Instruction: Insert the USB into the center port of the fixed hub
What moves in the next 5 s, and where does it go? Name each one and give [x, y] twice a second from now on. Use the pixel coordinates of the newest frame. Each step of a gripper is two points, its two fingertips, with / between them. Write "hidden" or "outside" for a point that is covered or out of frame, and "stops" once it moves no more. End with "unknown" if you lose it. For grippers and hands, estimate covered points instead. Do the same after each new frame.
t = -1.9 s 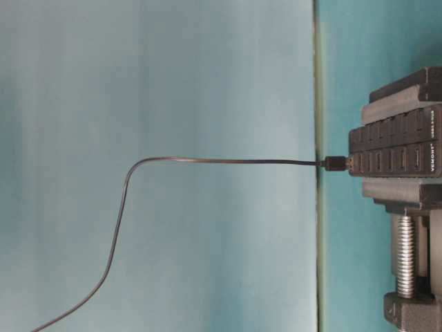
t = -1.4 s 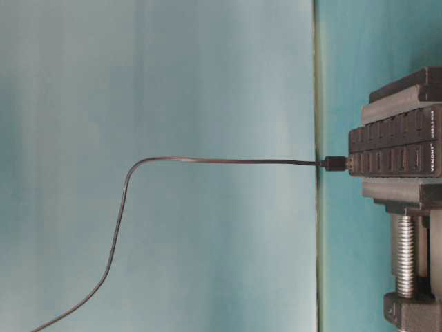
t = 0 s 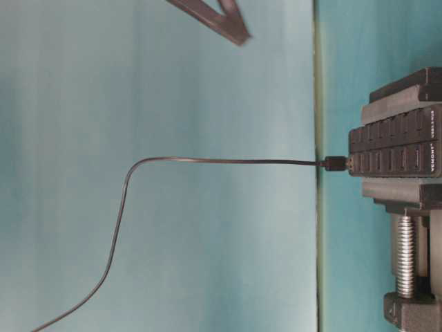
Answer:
black robot gripper: [244, 42]/[247, 39] [289, 85]/[292, 82] [301, 110]/[304, 107] [312, 134]/[315, 131] [316, 139]/[319, 136] [322, 139]/[320, 138] [333, 149]/[326, 148] [337, 161]/[329, 157] [339, 173]/[331, 166] [339, 172]/[331, 166] [332, 168]/[330, 165]

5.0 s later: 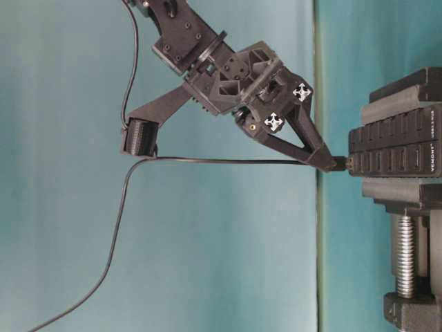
black USB plug with cable: [338, 163] [338, 163] [319, 164] [305, 167] [303, 169] [308, 169] [335, 164] [348, 162] [355, 161] [359, 162] [364, 163]
black robot gripper: [331, 168]/[330, 165] [331, 168]/[330, 165] [311, 169]/[310, 165] [295, 171]/[294, 168] [292, 174]/[292, 170] [297, 174]/[297, 171] [323, 169]/[322, 166] [336, 167]/[335, 164] [344, 167]/[342, 163] [349, 168]/[347, 164] [355, 168]/[353, 165]

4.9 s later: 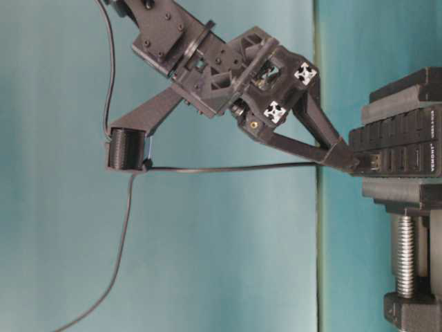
black robot gripper: [355, 168]/[353, 165] [356, 168]/[354, 165] [361, 166]/[358, 163] [364, 165]/[361, 162] [365, 166]/[362, 162] [366, 166]/[363, 163] [366, 166]/[364, 163] [366, 167]/[364, 163] [367, 168]/[362, 163] [370, 168]/[359, 160] [343, 170]/[334, 162]

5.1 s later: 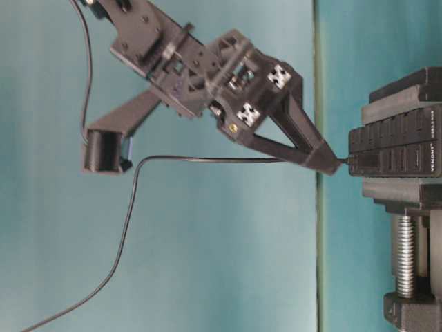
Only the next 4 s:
black robot gripper: [336, 170]/[327, 163] [317, 163]/[310, 158] [299, 157]/[293, 153] [283, 149]/[278, 147] [278, 139]/[270, 138] [279, 138]/[271, 137] [287, 131]/[278, 131] [295, 125]/[284, 125] [302, 120]/[289, 121]

